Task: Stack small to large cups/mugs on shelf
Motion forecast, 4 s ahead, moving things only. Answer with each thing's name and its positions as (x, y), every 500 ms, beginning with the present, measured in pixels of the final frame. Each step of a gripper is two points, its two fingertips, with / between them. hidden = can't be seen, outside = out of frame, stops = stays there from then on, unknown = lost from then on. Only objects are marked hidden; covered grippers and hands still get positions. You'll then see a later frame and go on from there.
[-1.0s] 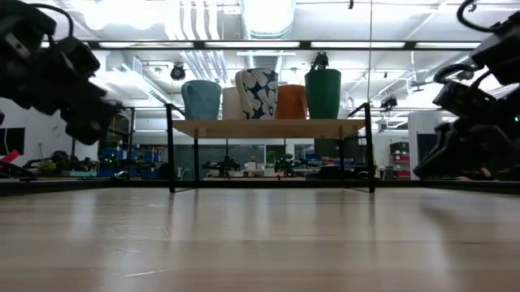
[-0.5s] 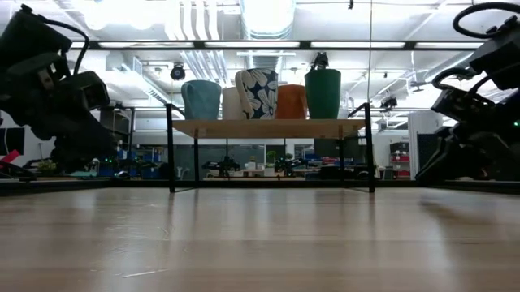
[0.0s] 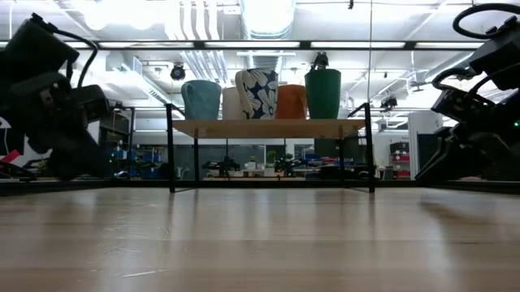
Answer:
robot's left gripper: (108, 166)/(103, 154) (103, 180)/(98, 170) (97, 193)/(93, 184) stops

